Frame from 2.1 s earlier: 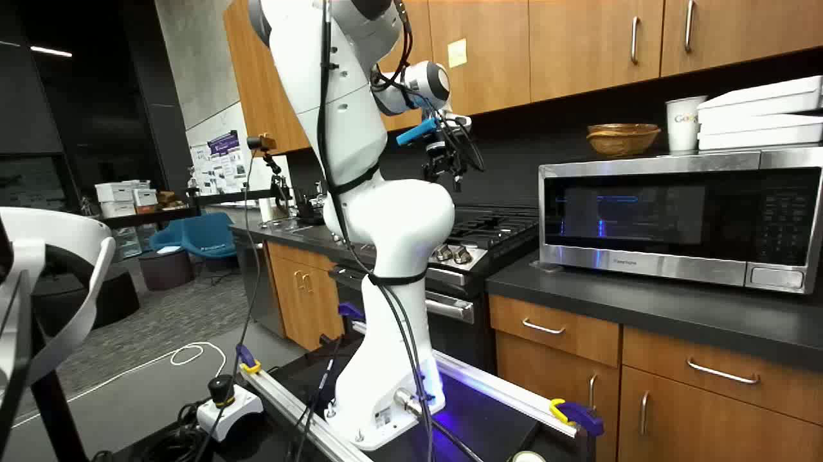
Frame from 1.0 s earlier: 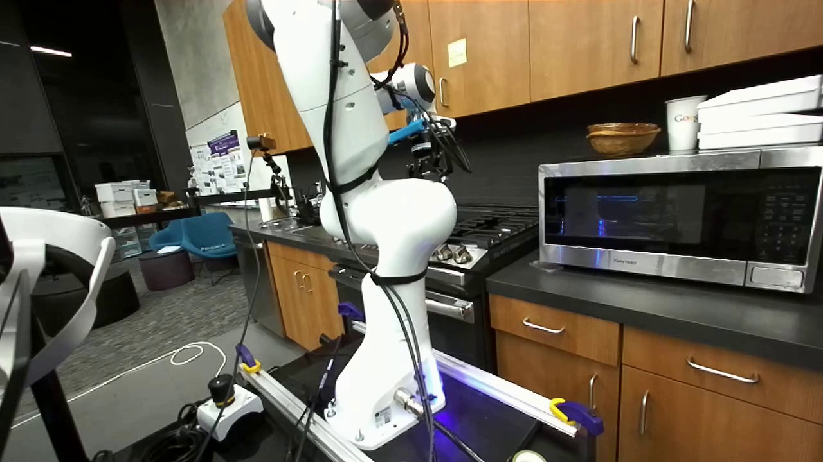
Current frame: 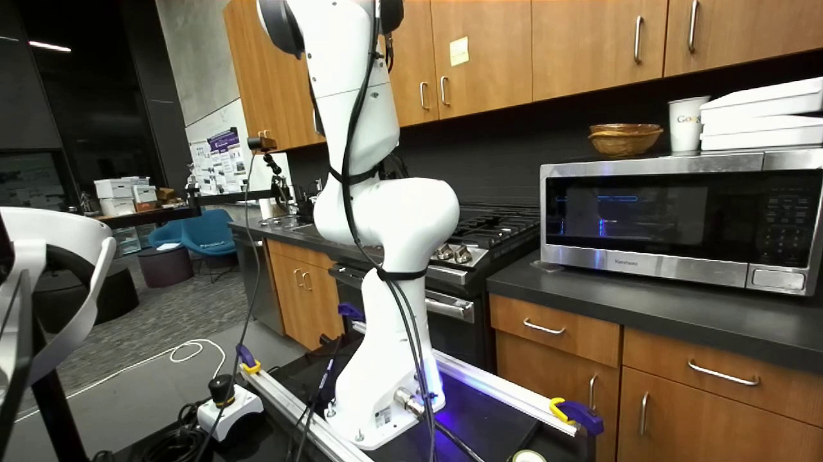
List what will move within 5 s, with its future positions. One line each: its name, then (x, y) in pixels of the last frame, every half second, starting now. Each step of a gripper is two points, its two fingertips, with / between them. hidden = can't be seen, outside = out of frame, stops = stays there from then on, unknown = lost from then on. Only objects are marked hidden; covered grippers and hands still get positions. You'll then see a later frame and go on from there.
gripper: (390, 205)/(367, 206) (362, 207)/(339, 203) (350, 208)/(328, 203) (333, 205)/(310, 199) (355, 192)/(332, 191) (353, 193)/(333, 192) (357, 191)/(338, 190) (369, 186)/(350, 187) (380, 187)/(362, 189) (380, 190)/(363, 187) (386, 189)/(369, 183)

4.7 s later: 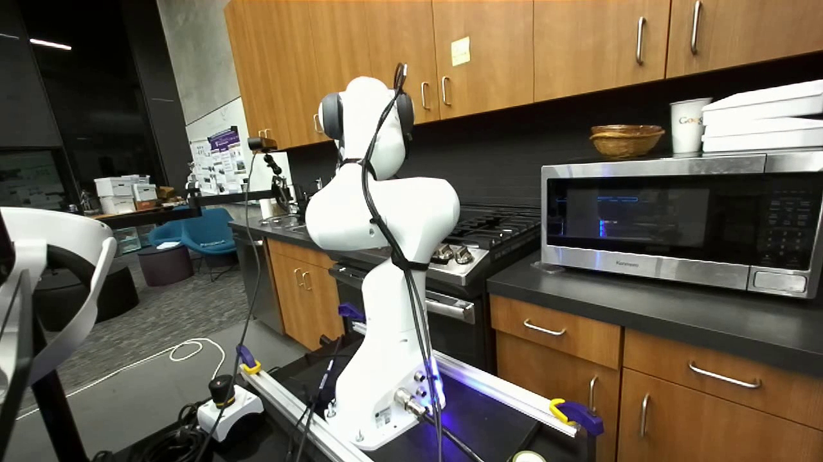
gripper: (381, 191)/(364, 187) (388, 185)/(370, 181) (378, 196)/(360, 191) (366, 205)/(347, 198) (364, 200)/(346, 194) (367, 200)/(348, 196) (369, 192)/(349, 191) (369, 194)/(350, 195) (381, 191)/(362, 194) (385, 188)/(366, 192) (388, 191)/(371, 196)

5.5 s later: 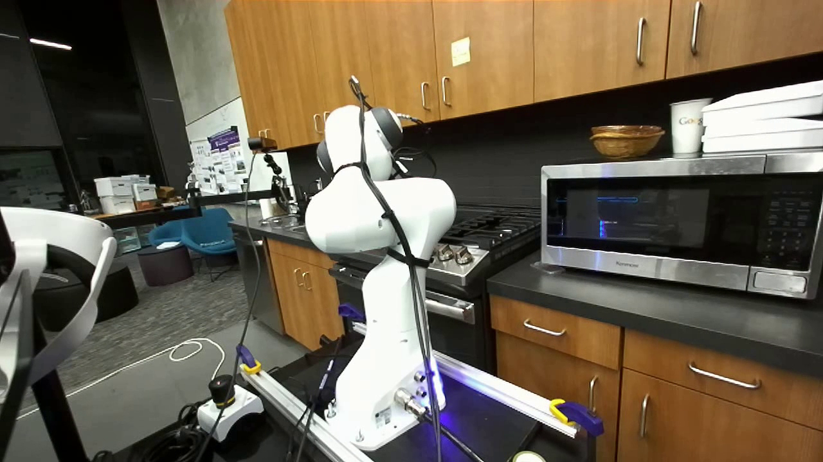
gripper: (390, 193)/(373, 198) (385, 189)/(367, 193) (384, 192)/(365, 195) (385, 194)/(366, 198) (386, 190)/(370, 194) (387, 189)/(375, 191) (386, 189)/(382, 190) (387, 185)/(386, 186) (386, 158)/(385, 158) (401, 160)/(400, 160) (407, 165)/(406, 165)

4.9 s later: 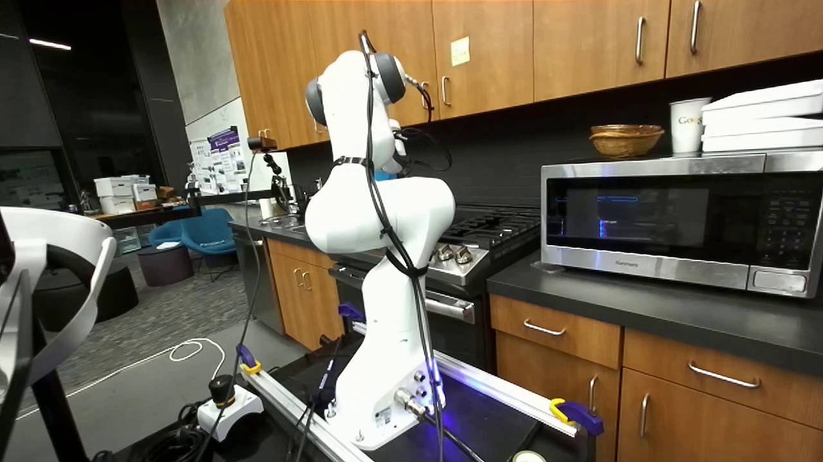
gripper: (407, 165)/(406, 165) (409, 165)/(408, 165) (415, 173)/(414, 173) (416, 182)/(415, 182) (413, 191)/(412, 191) (404, 194)/(403, 194) (404, 194)/(403, 194) (401, 183)/(400, 183) (404, 178)/(403, 178) (414, 179)/(414, 178) (429, 176)/(428, 175)

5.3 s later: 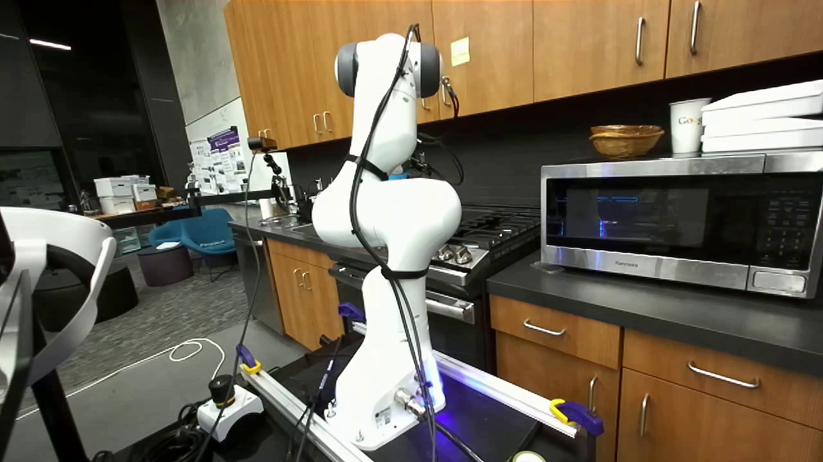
gripper: (429, 174)/(428, 173) (434, 172)/(433, 172) (444, 178)/(443, 177) (442, 186)/(441, 186) (436, 190)/(435, 190) (429, 190)/(428, 190) (423, 184)/(422, 183) (421, 181)/(420, 181) (426, 186)/(425, 186) (434, 179)/(433, 179) (443, 175)/(443, 175)

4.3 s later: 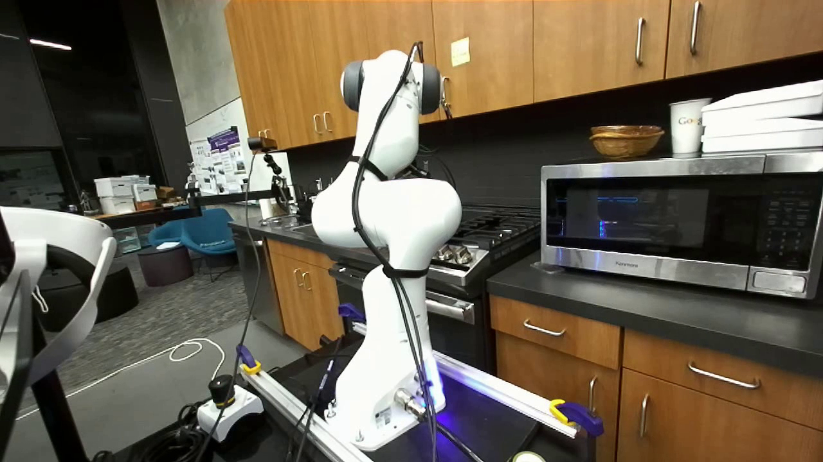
gripper: (432, 182)/(431, 181) (440, 177)/(440, 176) (448, 174)/(447, 174) (446, 183)/(446, 183) (439, 189)/(439, 189) (429, 190)/(429, 190) (423, 191)/(422, 191) (426, 188)/(425, 188) (427, 185)/(426, 185) (439, 177)/(438, 177) (444, 172)/(443, 172)

